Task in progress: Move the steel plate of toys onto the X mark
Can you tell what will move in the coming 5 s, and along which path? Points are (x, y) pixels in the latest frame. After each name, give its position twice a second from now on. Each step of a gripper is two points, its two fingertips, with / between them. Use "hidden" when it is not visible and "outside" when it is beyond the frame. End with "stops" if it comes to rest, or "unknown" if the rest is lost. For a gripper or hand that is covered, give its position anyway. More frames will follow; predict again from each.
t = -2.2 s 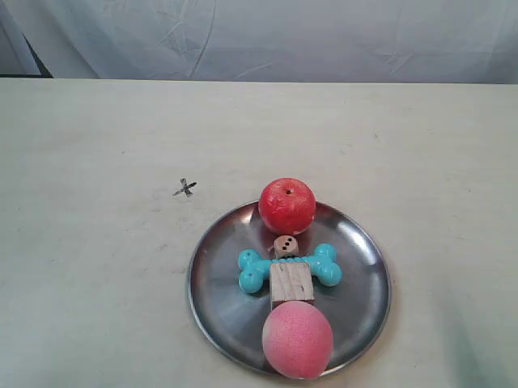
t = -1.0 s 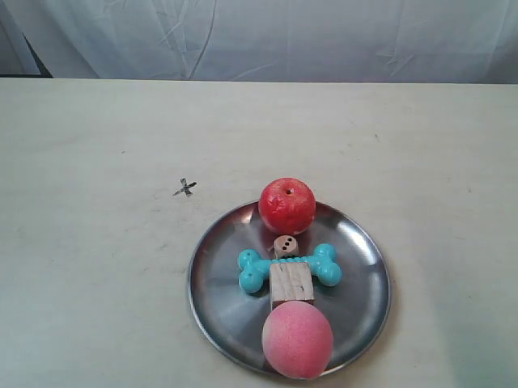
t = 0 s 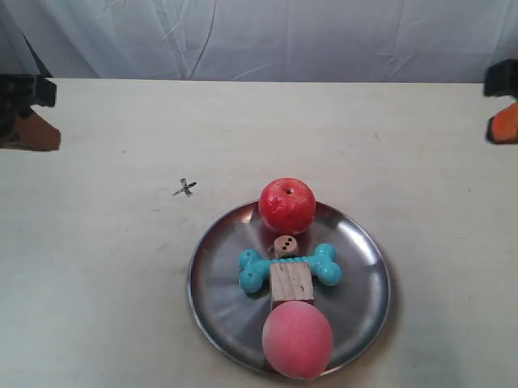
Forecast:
round steel plate: (289, 288) (289, 288) (289, 288) (289, 288) (289, 288) (289, 288) (289, 288) (283, 287) (278, 287) stops
turquoise toy bone: (290, 268) (290, 268) (290, 268) (290, 268) (290, 268) (290, 268) (290, 268) (284, 267) (279, 266) stops
wooden cube: (291, 285) (291, 285) (291, 285) (291, 285) (291, 285) (291, 285) (291, 285) (285, 284) (279, 284) stops
pink peach: (297, 339) (297, 339) (297, 339) (297, 339) (297, 339) (297, 339) (297, 339) (289, 339) (283, 339) (284, 340) (282, 345)
robot's left gripper: (50, 140)/(50, 140) (135, 216)/(170, 209) (158, 254)/(196, 244) (174, 260)/(212, 251) (184, 265)/(223, 258) (184, 263)/(223, 256) (183, 259)/(222, 252) (183, 260)/(222, 252) (184, 263)/(223, 256) (190, 259)/(193, 258) (187, 270)/(190, 269)
robot's right gripper: (496, 128)/(496, 128) (402, 223)/(450, 233) (380, 252)/(424, 265) (378, 253)/(421, 266) (374, 259)/(416, 272) (368, 272)/(409, 288) (361, 274)/(401, 287) (351, 275)/(384, 284) (365, 281)/(370, 282) (365, 281)/(370, 282) (364, 290)/(369, 291)

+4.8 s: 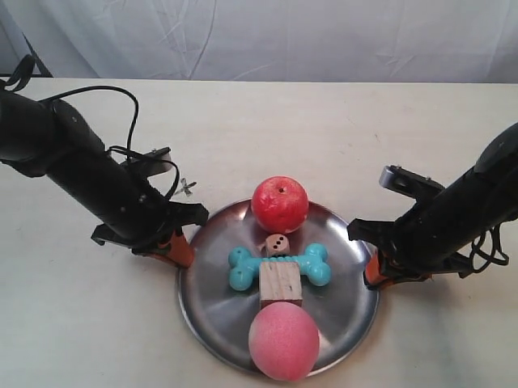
round steel plate: (278, 287) (275, 296) (272, 292) (270, 289) (269, 286) (266, 277) (258, 263) (251, 249) (239, 227) (217, 209) (187, 202)
red apple: (280, 205) (281, 211) (279, 204) (278, 200) (276, 196) (270, 186) (263, 174) (258, 167) (248, 149) (229, 135) (203, 133)
small wooden die: (278, 246) (276, 253) (273, 247) (272, 243) (271, 240) (267, 231) (260, 219) (254, 208) (243, 190) (221, 175) (194, 170)
turquoise toy bone: (280, 266) (277, 275) (274, 269) (273, 266) (271, 263) (268, 254) (260, 241) (253, 230) (242, 209) (220, 193) (192, 188)
wooden cube: (281, 285) (277, 293) (273, 288) (271, 286) (270, 285) (266, 276) (259, 264) (251, 251) (237, 228) (215, 209) (186, 200)
pink peach: (284, 341) (278, 350) (272, 348) (271, 348) (270, 348) (267, 341) (259, 327) (249, 308) (234, 279) (212, 257) (181, 246)
robot's left gripper: (190, 261)/(193, 261) (184, 270)/(187, 270) (179, 261)/(182, 261) (172, 263)/(175, 263) (171, 253)/(175, 253) (164, 250)/(167, 250) (158, 236)/(162, 236) (154, 227)/(158, 228) (149, 199)/(152, 199) (129, 185)/(132, 185) (103, 185)/(106, 185)
robot's right gripper: (364, 282)/(369, 284) (365, 298)/(370, 299) (363, 287)/(367, 289) (364, 292)/(368, 293) (366, 288)/(370, 289) (363, 269)/(366, 270) (355, 261)/(358, 261) (344, 244)/(347, 245) (330, 223)/(333, 224) (305, 207)/(308, 208) (274, 200)/(276, 201)

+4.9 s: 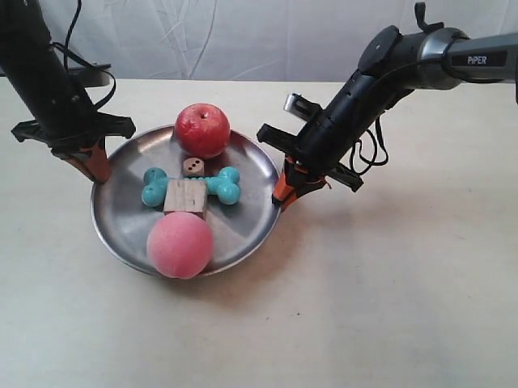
round steel plate: (186, 200) (191, 209) (196, 217) (204, 213) (202, 214) (196, 214) stops
red apple: (202, 131) (204, 140) (206, 150) (212, 147) (210, 152) (181, 154) (173, 159) (181, 154) stops
small wooden die: (193, 168) (197, 177) (201, 185) (207, 182) (205, 186) (199, 187) stops
turquoise toy bone: (191, 187) (195, 194) (199, 201) (207, 199) (205, 201) (199, 203) stops
wooden cube: (185, 199) (190, 206) (194, 213) (204, 211) (201, 211) (195, 213) stops
pink peach: (180, 245) (186, 250) (192, 255) (204, 252) (200, 248) (186, 250) stops
robot's left gripper: (102, 176)/(105, 176) (108, 196)/(111, 196) (113, 202)/(116, 202) (118, 199)/(122, 198) (115, 199)/(137, 196) (107, 203)/(144, 199) (81, 179)/(112, 178) (42, 97)/(43, 97) outside outside outside
robot's right gripper: (275, 201)/(278, 202) (276, 206)/(278, 207) (280, 207)/(282, 208) (272, 198)/(291, 206) (267, 196)/(291, 206) (275, 201)/(299, 209) (308, 194)/(315, 195) (342, 77)/(343, 77) (443, 78)/(443, 78) outside outside

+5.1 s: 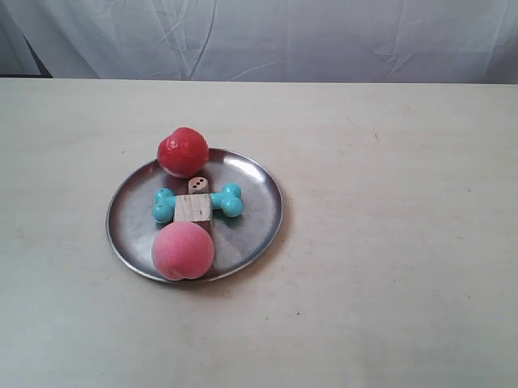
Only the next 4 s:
robot's right gripper: outside (509, 265)/(510, 264) stops

